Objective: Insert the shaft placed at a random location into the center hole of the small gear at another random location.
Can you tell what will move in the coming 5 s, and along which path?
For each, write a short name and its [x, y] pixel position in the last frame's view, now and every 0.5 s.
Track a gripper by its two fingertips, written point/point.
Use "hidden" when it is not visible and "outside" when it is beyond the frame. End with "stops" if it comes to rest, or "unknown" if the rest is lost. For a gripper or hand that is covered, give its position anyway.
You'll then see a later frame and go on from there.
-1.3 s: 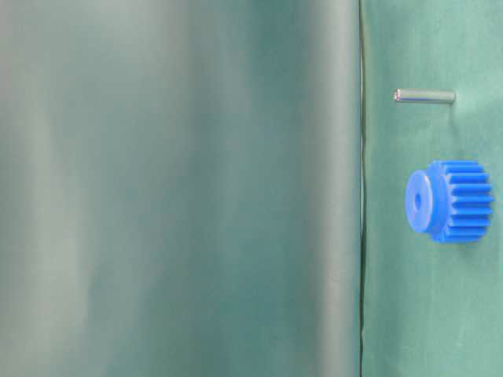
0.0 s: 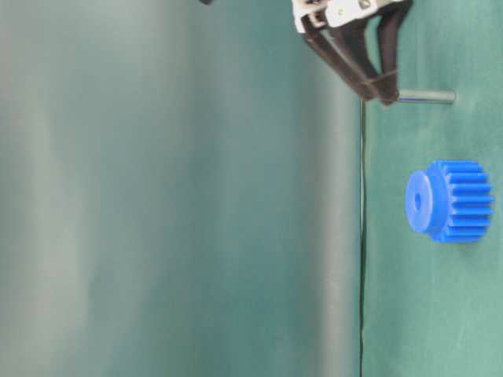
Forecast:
metal shaft: [424, 96] [424, 96] [422, 97] [390, 97] [352, 97] [352, 137] [361, 186] [380, 205] [405, 205] [430, 205] [436, 205]
black robot gripper: [388, 104]/[368, 100] [408, 108]/[391, 103] [401, 111]/[394, 109] [368, 112]/[363, 110] [329, 112]/[324, 110] [328, 153]/[323, 151] [336, 204]/[331, 201] [355, 223]/[350, 220] [381, 224]/[376, 220] [407, 224]/[402, 221] [406, 225]/[390, 217]

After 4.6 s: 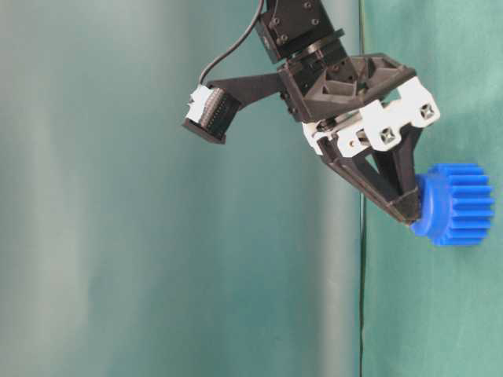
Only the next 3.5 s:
black robot gripper: [412, 224]/[407, 221] [404, 225]/[385, 216] [371, 214]/[346, 203] [298, 182]/[280, 175] [248, 65]/[238, 67] outside outside outside

